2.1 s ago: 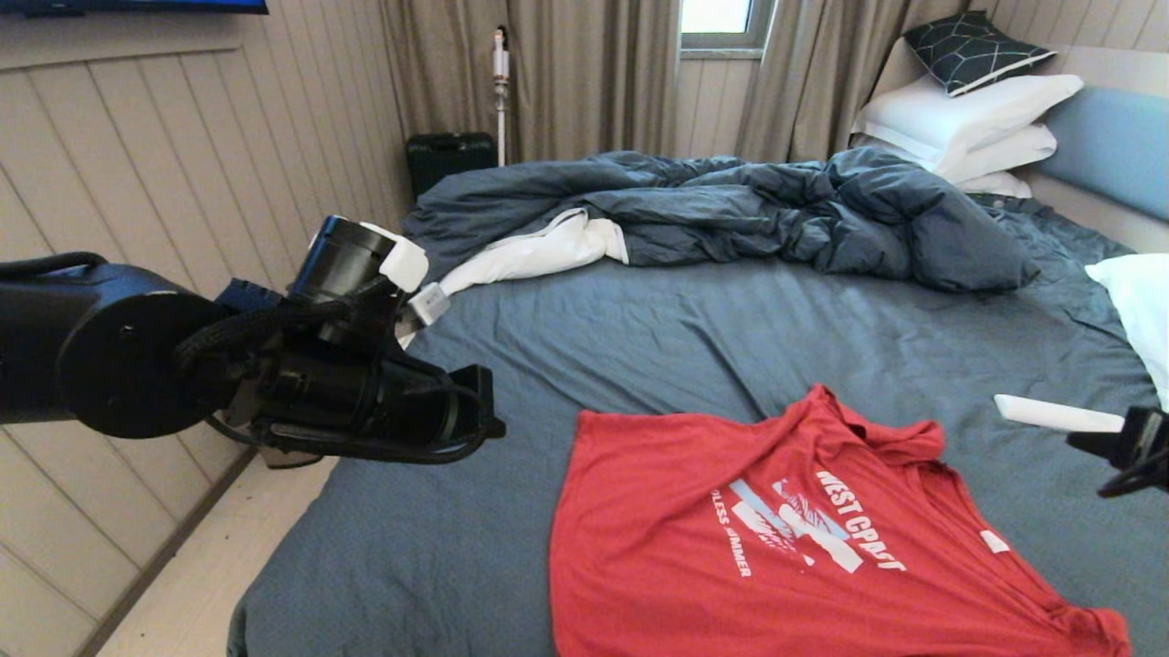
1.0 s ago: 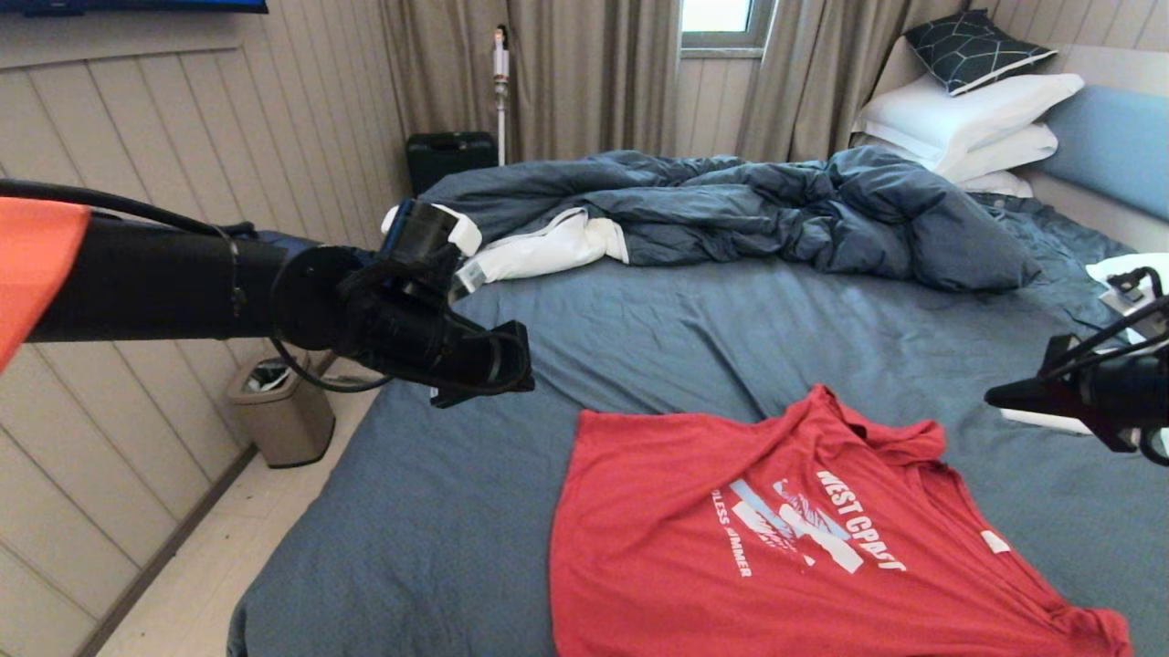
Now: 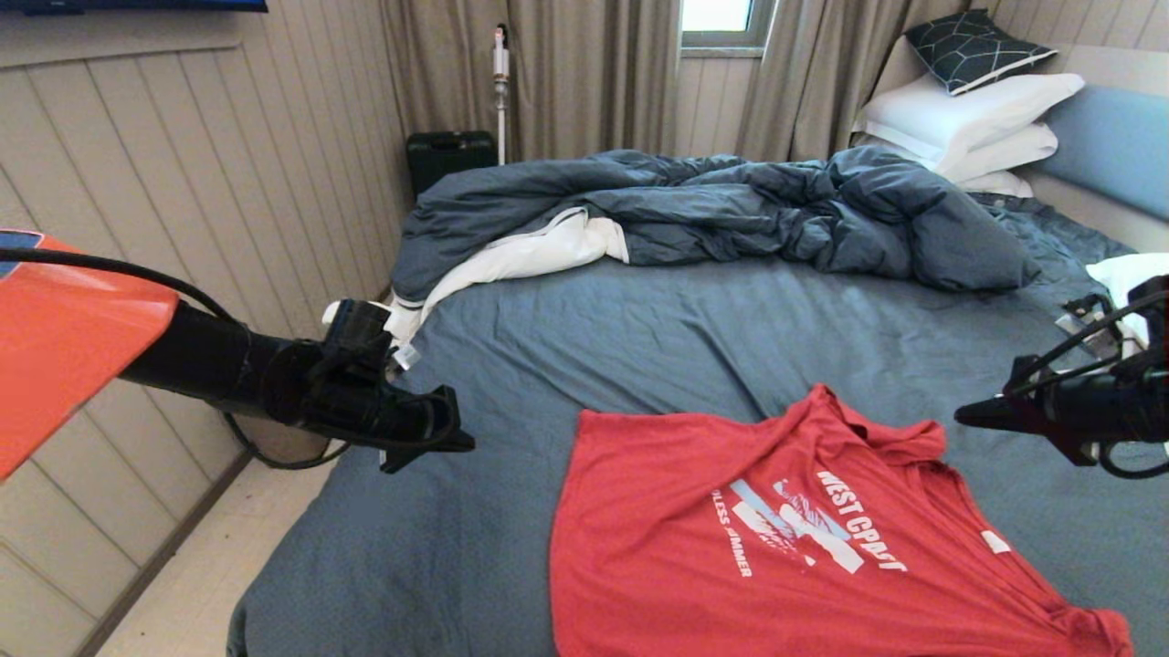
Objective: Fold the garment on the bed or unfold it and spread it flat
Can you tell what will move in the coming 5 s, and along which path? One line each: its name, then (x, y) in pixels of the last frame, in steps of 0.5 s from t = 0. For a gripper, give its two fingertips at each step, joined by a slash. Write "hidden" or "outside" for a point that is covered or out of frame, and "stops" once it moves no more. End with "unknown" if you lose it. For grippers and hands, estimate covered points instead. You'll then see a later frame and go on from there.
robot's left gripper: (469, 456)/(470, 455) (500, 430)/(501, 429) (507, 447)/(508, 446) (527, 459)/(529, 459) (536, 456)/(579, 462) (530, 454)/(590, 474) (520, 474)/(595, 487) (537, 559)/(633, 533) (485, 571)/(582, 559) outside (500, 622)/(601, 628)
robot's right gripper: (957, 418)/(959, 419) (956, 417)/(958, 419) (958, 422)/(959, 423) (965, 425)/(967, 427) (972, 427)/(974, 429) (979, 426)/(981, 428) stops

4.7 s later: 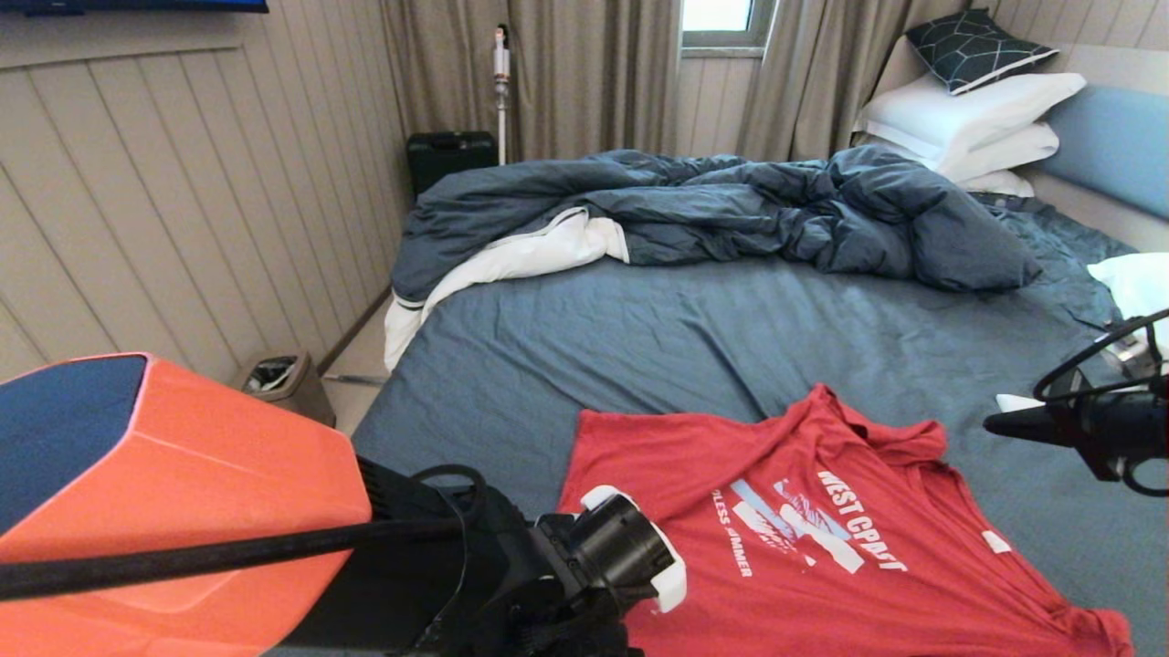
robot's left gripper: outside (499, 598)/(596, 598) (497, 587)/(591, 587) (510, 589)/(602, 594) (516, 561)/(604, 568) (533, 614)/(631, 613) (547, 614)/(647, 610) (562, 619)/(632, 619) (587, 624)/(589, 624) (566, 622)/(568, 622) (558, 617)/(561, 617)
robot's right gripper: (983, 427)/(985, 429) (984, 429)/(985, 430) (996, 423)/(997, 424) (1006, 420)/(1007, 422) (1005, 421)/(1007, 423) (1010, 419)/(1011, 420) (1008, 421)/(1009, 423) (1017, 419)/(1018, 421) stops

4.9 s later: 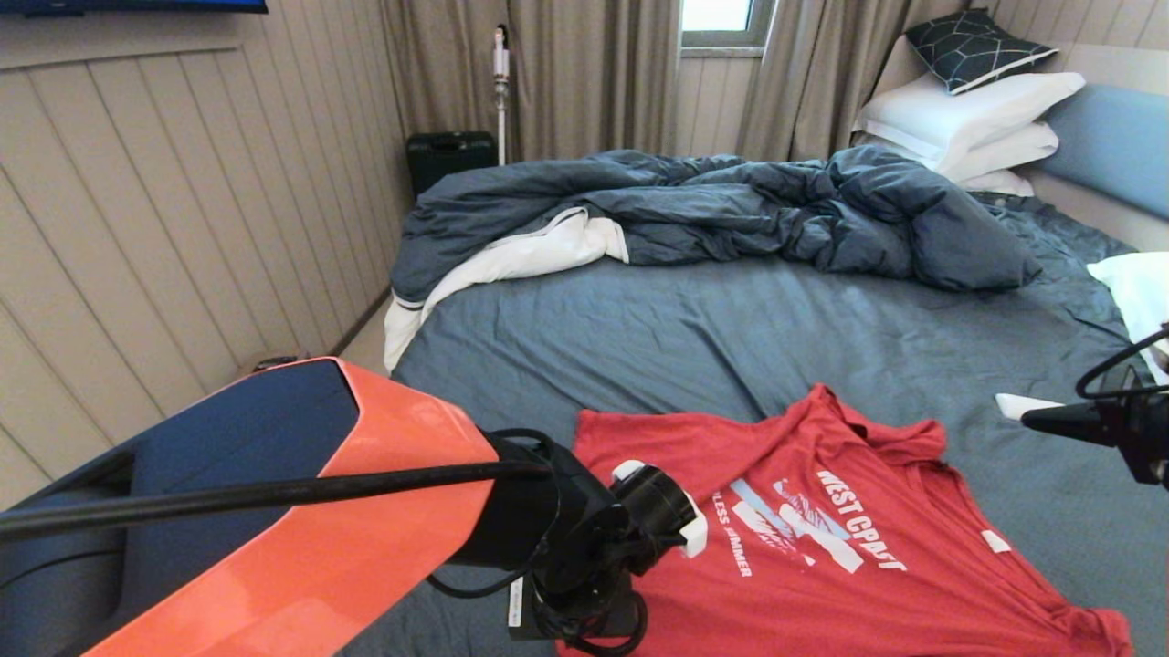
robot's left gripper: (560, 617)/(562, 617) (560, 596)/(562, 596) (547, 583)/(549, 583) (519, 598)/(563, 600) (509, 599)/(583, 602) (499, 608)/(586, 615) (508, 610)/(578, 617) (542, 611)/(544, 611) (541, 595)/(543, 595) (444, 545)/(446, 545) (133, 621)/(136, 620)
robot's right gripper: (1019, 420)/(1020, 422) (1015, 424)/(1016, 426) (1017, 424)/(1018, 426) (1016, 423)/(1018, 425) (1024, 420)/(1025, 423) (1032, 419)/(1033, 421) (1038, 418)/(1039, 420) (1044, 415)/(1045, 417) (1039, 417)/(1040, 419) (1045, 436)/(1046, 438) (1080, 583)/(1083, 584)

